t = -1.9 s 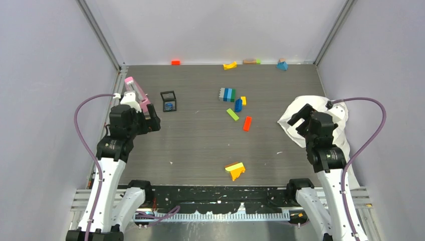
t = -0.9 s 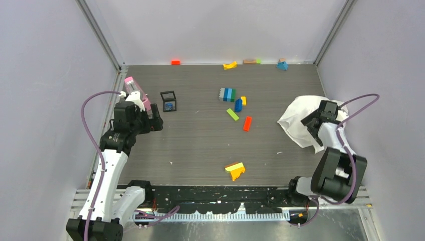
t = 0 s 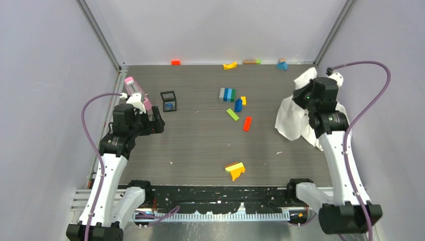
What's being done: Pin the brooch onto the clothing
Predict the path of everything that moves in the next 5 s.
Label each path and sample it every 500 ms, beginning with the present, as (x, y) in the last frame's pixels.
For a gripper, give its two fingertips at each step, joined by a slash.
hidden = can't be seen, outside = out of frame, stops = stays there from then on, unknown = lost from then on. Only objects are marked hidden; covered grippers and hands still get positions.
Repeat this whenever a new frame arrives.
white shirt: (309, 115) (271, 132) (266, 135) (261, 137) (262, 137) (263, 132) (268, 103) (269, 99) (271, 107) (270, 114) (265, 122)
robot's left gripper: (143, 124)/(164, 122) (153, 123)/(172, 124) (172, 135)/(188, 135) (188, 148)/(203, 146) (196, 150)/(204, 148) (198, 141)/(198, 141) (185, 95)/(185, 95) (154, 71)/(154, 71) (150, 71)/(150, 71) (174, 114)/(191, 113) (185, 137)/(201, 135)
robot's right gripper: (296, 93)/(296, 93) (208, 128)/(210, 128) (238, 101)/(258, 105) (308, 117)/(323, 133) (314, 130)/(326, 148) (310, 136)/(310, 136) (338, 76)/(338, 76) (397, 43)/(397, 43) (389, 48)/(389, 48) (309, 69)/(320, 82) (299, 102)/(310, 116)

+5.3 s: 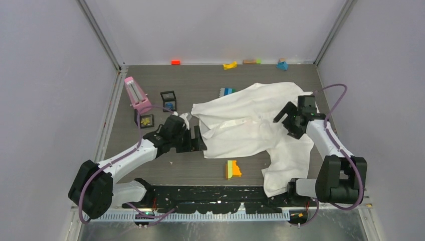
white shirt: (262, 127) (258, 129) (252, 130) (248, 132) (246, 134) (246, 134) (248, 129) (250, 122) stops
robot's left gripper: (192, 149)/(206, 148) (205, 154)/(209, 154) (190, 149)/(190, 149) (169, 154)/(183, 151) (183, 128)/(203, 128) (197, 121)/(214, 119) (197, 113)/(213, 108) (200, 101)/(215, 96) (203, 102)/(218, 100) (177, 102)/(195, 99) (160, 113)/(177, 108)
robot's right gripper: (275, 121)/(289, 133) (259, 132)/(274, 141) (264, 133)/(279, 142) (268, 141)/(284, 150) (267, 122)/(283, 131) (253, 112)/(267, 119) (258, 102)/(270, 112) (261, 93)/(273, 103) (265, 95)/(279, 104) (270, 107)/(285, 117) (272, 111)/(286, 121)

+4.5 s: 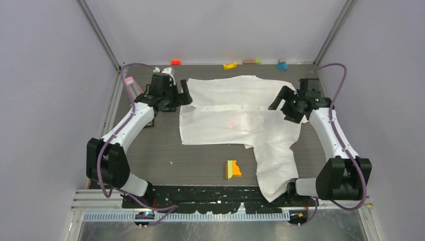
robot's left gripper: (174, 103)/(192, 100) (160, 113)/(177, 108) (160, 107)/(174, 104) (162, 106)/(174, 103) (161, 106)/(173, 103) (162, 106)/(171, 104) (162, 109)/(170, 107) (168, 111)/(176, 109) (200, 122)/(207, 119) (204, 121)/(209, 116) (204, 122)/(209, 117)
robot's right gripper: (270, 108)/(285, 118) (272, 111)/(286, 121) (269, 113)/(283, 123) (268, 112)/(282, 122) (268, 112)/(282, 123) (267, 113)/(281, 123) (267, 113)/(281, 123) (265, 113)/(279, 123) (241, 126)/(253, 130) (212, 132)/(224, 130) (206, 126)/(213, 124)

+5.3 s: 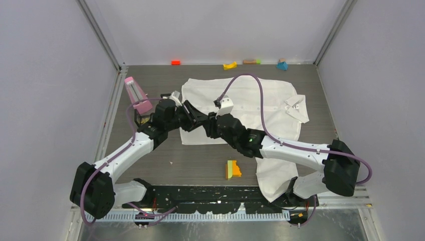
round brooch: hidden hidden hidden hidden hidden hidden hidden (203, 123) (208, 132) (207, 150) (207, 155)
robot's left gripper: (204, 122)/(208, 117) (203, 122)/(208, 117) (197, 132)/(209, 122) (198, 133)/(208, 123) (201, 132)/(206, 127) (204, 129)/(205, 129) (198, 125)/(199, 125) (199, 120)/(199, 120) (206, 128)/(206, 128) (206, 147)/(206, 148) (206, 151)/(206, 151)
robot's right gripper: (204, 125)/(209, 123) (206, 124)/(207, 124) (213, 127)/(213, 127) (211, 132)/(211, 132) (209, 133)/(210, 133) (208, 135)/(210, 133) (211, 136)/(229, 126) (216, 125)/(228, 125) (217, 127)/(223, 126) (216, 140)/(218, 138) (210, 150)/(211, 149)

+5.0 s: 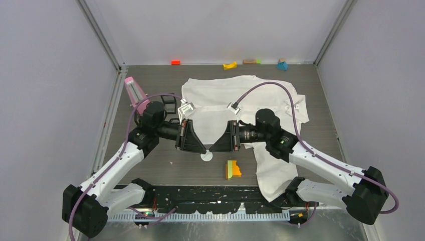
round brooch: (207, 155) (207, 156) (206, 154) (210, 127) (215, 105) (216, 101) (216, 103) (217, 114) (212, 139) (210, 147) (210, 147)
robot's left gripper: (206, 151)/(206, 151) (206, 151)/(206, 151) (206, 149)/(205, 155) (202, 124)/(208, 132) (205, 109)/(207, 110) (213, 106)/(213, 107) (219, 106)/(219, 107) (217, 117)/(217, 118) (211, 144)/(211, 144) (210, 150)/(210, 151) (209, 150)/(209, 151)
robot's right gripper: (210, 149)/(211, 148) (209, 151)/(210, 151) (208, 149)/(208, 149) (214, 123)/(214, 123) (220, 103)/(221, 103) (221, 100)/(221, 100) (222, 101)/(222, 101) (229, 106)/(237, 105) (227, 136)/(231, 131) (217, 147)/(218, 143) (213, 148)/(214, 147)

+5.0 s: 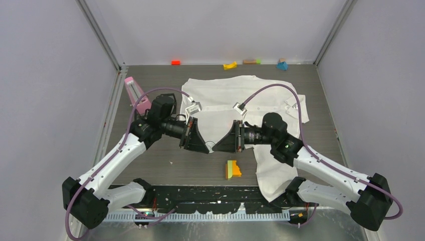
white shirt: (250, 121) (250, 121) (250, 121) (250, 121) (250, 121) (250, 121) (250, 121) (250, 121) (246, 122) (241, 125) (240, 125)
round brooch: (210, 147) (209, 147) (209, 147) (208, 146) (208, 145) (206, 140) (204, 134) stops
robot's left gripper: (209, 150)/(209, 151) (209, 151)/(209, 151) (209, 151)/(209, 151) (208, 150)/(208, 150) (208, 149)/(208, 149) (205, 143)/(205, 143) (203, 138)/(203, 138) stops
robot's right gripper: (213, 148)/(214, 147) (212, 147)/(212, 146) (211, 147)/(211, 147) (210, 146)/(210, 146) (210, 145)/(211, 144) (223, 128)/(234, 124) (228, 126)/(244, 126) (235, 132)/(250, 132) (237, 137)/(245, 138) (221, 142)/(229, 142) (213, 140)/(228, 140)

